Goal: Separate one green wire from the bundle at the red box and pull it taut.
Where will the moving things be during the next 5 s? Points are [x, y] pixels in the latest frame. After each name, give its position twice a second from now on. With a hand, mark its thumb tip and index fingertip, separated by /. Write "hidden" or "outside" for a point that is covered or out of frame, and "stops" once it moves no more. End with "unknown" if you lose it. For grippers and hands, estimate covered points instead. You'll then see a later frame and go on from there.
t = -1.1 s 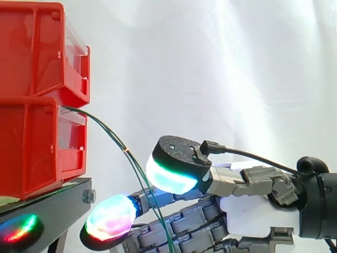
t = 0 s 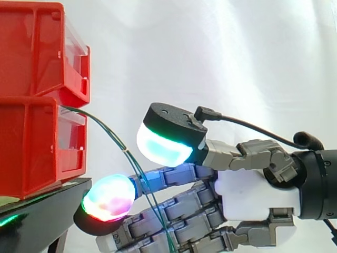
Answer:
green wire with yellow marker: [142, 177] [147, 176] [151, 176] [164, 166] [181, 149] [187, 140] [190, 132] [187, 132] [190, 133] [194, 134] [198, 133]
plain green wire: [144, 175] [147, 173] [149, 172] [160, 162] [175, 147] [182, 139] [185, 132] [184, 133] [184, 134] [181, 137] [176, 140]
plain green wire: [139, 178] [143, 175] [148, 172] [159, 162] [173, 147] [179, 139] [183, 132] [182, 134] [180, 136] [173, 140] [168, 143]
five-fingered robot hand: [152, 151]/[110, 192] [154, 148]/[119, 185] [156, 145]/[128, 178] [158, 139]/[142, 164] [161, 129]/[154, 144] [159, 118]/[153, 132] [156, 108]/[154, 123] [158, 109]/[155, 124] [159, 109]/[156, 124] [159, 105]/[157, 122] [158, 101]/[157, 119]

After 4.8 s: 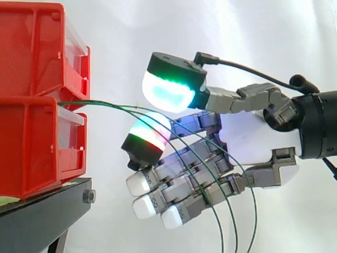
green wire with yellow marker: [197, 135] [199, 130] [199, 128] [199, 126] [199, 125] [200, 140] [202, 155] [205, 162] [217, 138] [228, 115] [235, 101]
plain green wire: [180, 139] [172, 142] [167, 143] [168, 143] [166, 143] [163, 151] [159, 159] [157, 164] [160, 157] [163, 151] [165, 147]
plain green wire: [170, 143] [166, 144] [164, 144] [164, 144] [163, 144] [160, 152] [157, 159] [154, 164] [154, 160] [154, 156] [154, 153]
five-fingered robot hand: [158, 102]/[157, 120] [157, 101]/[158, 116] [158, 101]/[158, 114] [156, 93]/[157, 113] [156, 95]/[156, 109] [162, 114]/[164, 128] [169, 133]/[171, 146] [176, 143]/[179, 156] [188, 120]/[190, 133] [200, 96]/[202, 109] [207, 82]/[209, 95]

